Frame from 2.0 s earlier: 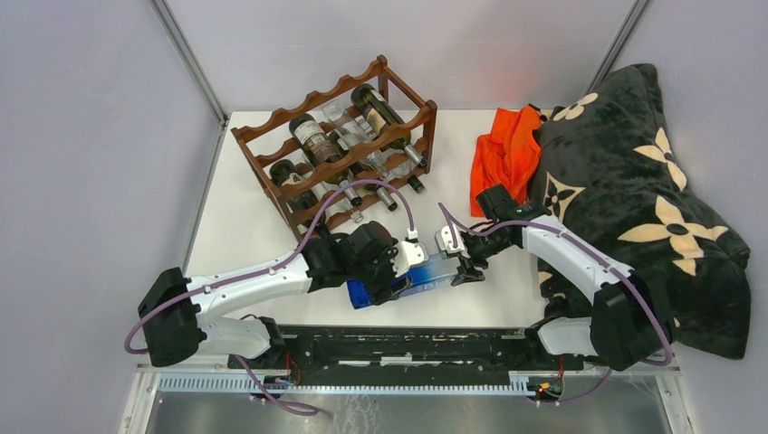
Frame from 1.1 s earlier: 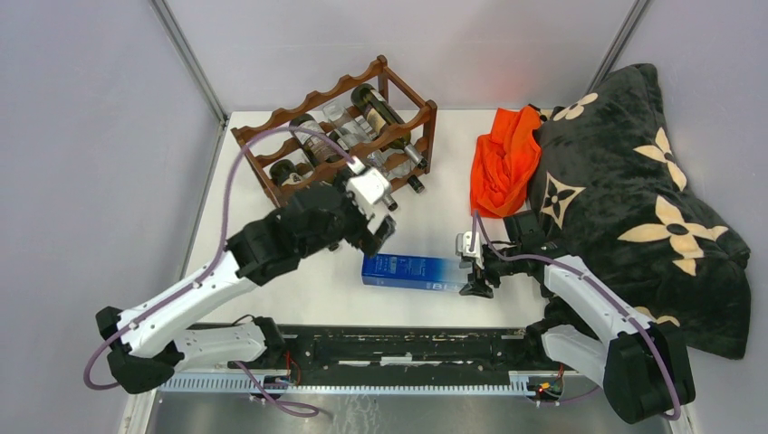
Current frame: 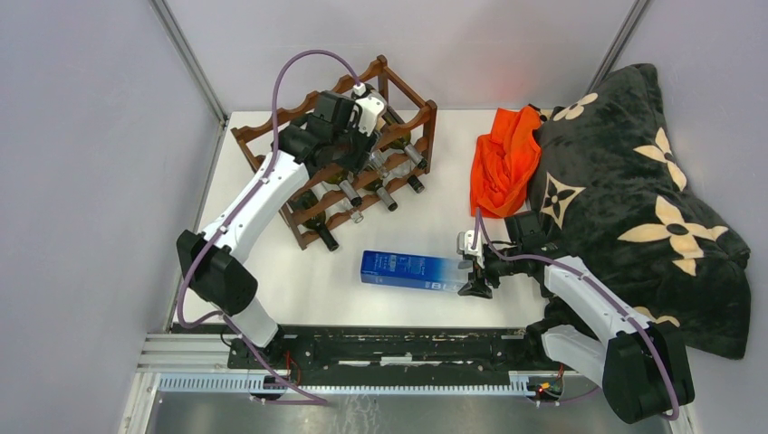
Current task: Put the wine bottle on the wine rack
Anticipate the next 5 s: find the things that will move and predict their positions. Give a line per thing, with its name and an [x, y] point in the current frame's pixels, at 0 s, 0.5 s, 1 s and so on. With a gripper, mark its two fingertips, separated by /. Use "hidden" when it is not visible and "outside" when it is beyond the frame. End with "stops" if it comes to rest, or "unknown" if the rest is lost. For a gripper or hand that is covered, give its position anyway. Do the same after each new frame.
blue square glass bottle: [418, 272] [399, 259] [380, 247] [360, 234] [351, 226] [336, 215] [314, 200] [301, 184] [295, 175] stops
robot's left gripper: [351, 153]/[368, 164] [333, 136]/[364, 152] [295, 145]/[333, 159] [283, 160]/[321, 176] [279, 163]/[317, 179] [274, 167]/[313, 183] [274, 172]/[313, 189] stops
robot's right gripper: [458, 291]/[457, 268] [444, 285]/[444, 263] [422, 272]/[426, 251] [399, 265]/[409, 246] [383, 260]/[397, 244] [360, 247]/[376, 232] [338, 238]/[356, 225] [321, 223]/[340, 213] [306, 212]/[326, 203] stops

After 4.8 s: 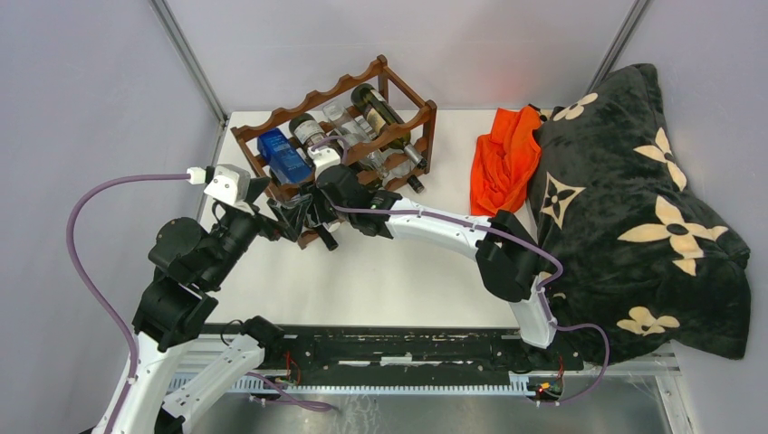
robot's left gripper: [272, 176]/[311, 192] [272, 176]/[311, 192] [272, 176]/[311, 192] [271, 179]/[310, 195] [267, 183]/[306, 199] [265, 184]/[304, 201] [263, 185]/[303, 200] [261, 188]/[301, 203] [266, 196]/[303, 212] [276, 201]/[309, 214] [284, 177]/[317, 188]
robot's right gripper: [305, 208]/[326, 198] [303, 209]/[324, 199] [302, 208]/[323, 198] [292, 197]/[318, 184] [299, 193]/[323, 176] [327, 216]/[331, 213] [328, 223]/[329, 222] [321, 226]/[323, 224] [376, 226]/[383, 202] [460, 157]/[482, 123] [500, 151]/[538, 116]

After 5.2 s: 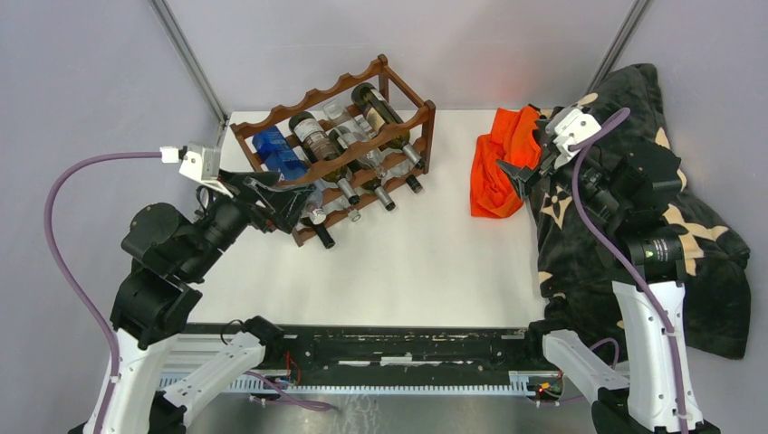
robot's left gripper: [282, 171]/[315, 182] [283, 159]/[317, 169] [286, 156]/[320, 166] [287, 157]/[322, 169] [290, 160]/[325, 171] stops
robot's right gripper: [499, 158]/[535, 121] [513, 140]/[556, 112] [516, 143]/[558, 112] [516, 144]/[558, 115] [515, 146]/[556, 117] stops

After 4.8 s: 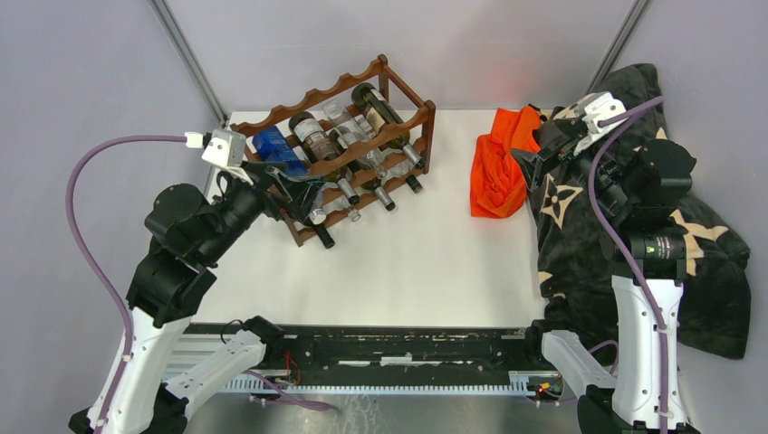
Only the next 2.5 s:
robot's left gripper: [291, 163]/[326, 175] [291, 163]/[326, 175] [291, 164]/[326, 176] [292, 163]/[327, 175] [290, 146]/[324, 161] [289, 145]/[324, 161]
robot's right gripper: [514, 148]/[555, 120] [514, 148]/[555, 120] [516, 145]/[558, 118] [528, 127]/[573, 110] [547, 92]/[599, 78] [548, 90]/[600, 76]

